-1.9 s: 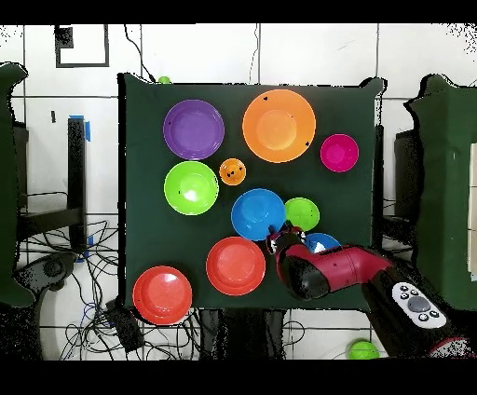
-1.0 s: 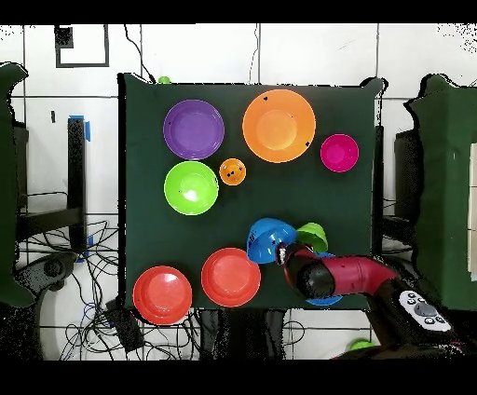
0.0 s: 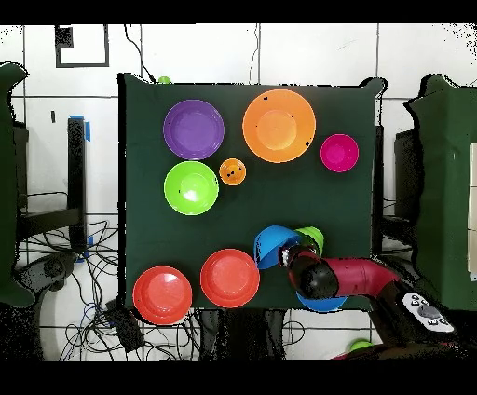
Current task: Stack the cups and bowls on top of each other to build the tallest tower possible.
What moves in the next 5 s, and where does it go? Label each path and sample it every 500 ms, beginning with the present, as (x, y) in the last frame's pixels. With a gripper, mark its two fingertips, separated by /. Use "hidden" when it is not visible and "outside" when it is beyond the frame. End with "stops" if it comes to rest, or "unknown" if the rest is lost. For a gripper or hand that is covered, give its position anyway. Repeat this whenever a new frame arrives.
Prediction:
blue bowl: (278, 247) (279, 250) (285, 248) (307, 227) (314, 221) (305, 219) (290, 222) (265, 225) (254, 230) (254, 226) (263, 216)
green cup: (308, 243) (307, 241) (308, 240) (321, 233) (332, 238) stops
gripper: (287, 246)/(296, 246) (296, 251)/(301, 252) (311, 253)/(311, 253) (333, 240)/(333, 240) (342, 230)/(342, 230) (332, 229)/(332, 229) (315, 235)/(315, 235) (286, 236)/(286, 236) (277, 233)/(277, 233) (276, 237)/(276, 237) (285, 226)/(285, 226)

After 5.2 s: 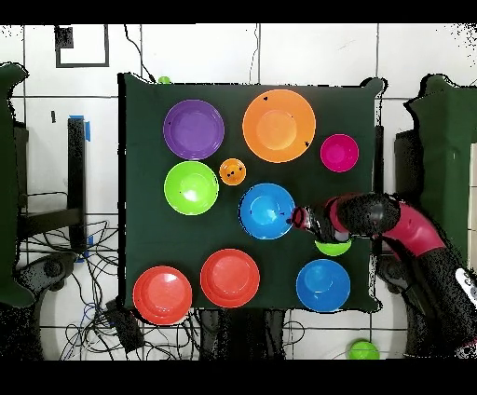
blue bowl: (268, 212) (280, 208) (283, 208) (269, 202) (241, 197) (234, 197) (247, 189) (248, 180) (233, 182) (231, 178) (233, 176)
gripper: (291, 221)/(291, 221) (307, 214)/(307, 214) (312, 213)/(312, 213) (298, 206)/(298, 206) (265, 201)/(265, 201) (260, 202)/(260, 202) (275, 194)/(275, 194) (275, 185)/(275, 185) (259, 176)/(259, 176) (256, 171)/(256, 171) (258, 172)/(258, 172)

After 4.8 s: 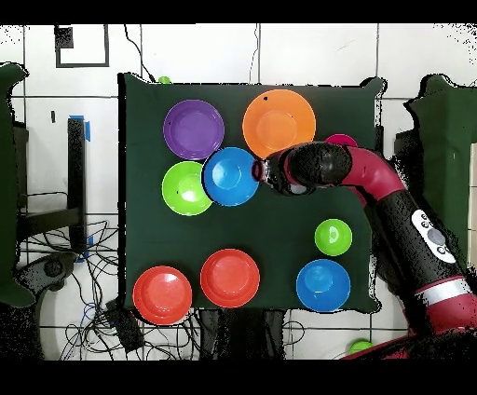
blue bowl: (232, 177) (234, 175) (236, 177) (244, 189) (245, 190) (247, 187) (238, 181) (241, 183) (250, 180) (255, 201) (259, 194)
small orange cup: hidden hidden hidden (224, 171) (223, 169) (222, 168) (213, 162) stops
purple bowl: (194, 130) (194, 130) (194, 130) (194, 130) (194, 129) (194, 129) (189, 121) stops
gripper: (257, 172)/(257, 172) (259, 170)/(259, 170) (258, 170)/(262, 170) (254, 174)/(267, 174) (254, 174)/(267, 174) (255, 165)/(268, 166) (263, 165)/(263, 165) (266, 167)/(266, 167) (276, 169)/(276, 169) (282, 220)/(282, 220) (282, 248)/(282, 248)

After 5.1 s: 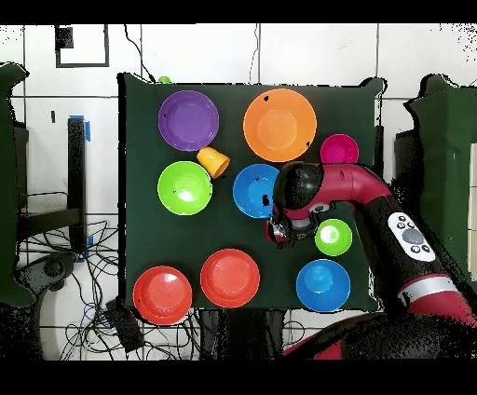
blue bowl: (260, 192) (263, 193) (263, 193) (263, 193) (280, 188) (278, 188) (278, 190) (277, 192) stops
large orange bowl: (280, 125) (280, 125) (280, 125) (280, 125) (280, 125) (280, 125) (281, 124) (282, 121) (280, 118) (277, 110) (277, 115)
gripper: (283, 247)/(283, 247) (283, 236)/(283, 236) (284, 235)/(284, 235) (284, 195)/(284, 195) (292, 161)/(292, 161) (291, 162)/(291, 162) (294, 162)/(294, 162) (301, 158)/(301, 158) (286, 143)/(286, 143) (286, 136)/(286, 136) (287, 145)/(287, 145)

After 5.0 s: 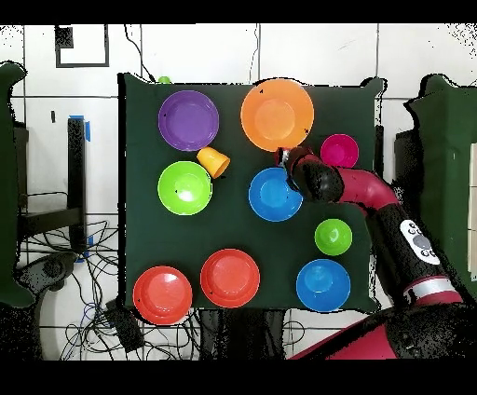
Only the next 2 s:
blue bowl: (276, 195) (268, 216) stops
large orange bowl: (277, 115) (279, 125) stops
gripper: (287, 145)/(287, 145) (295, 205)/(295, 205) (304, 225)/(304, 225) (308, 233)/(308, 233) (297, 223)/(297, 223)

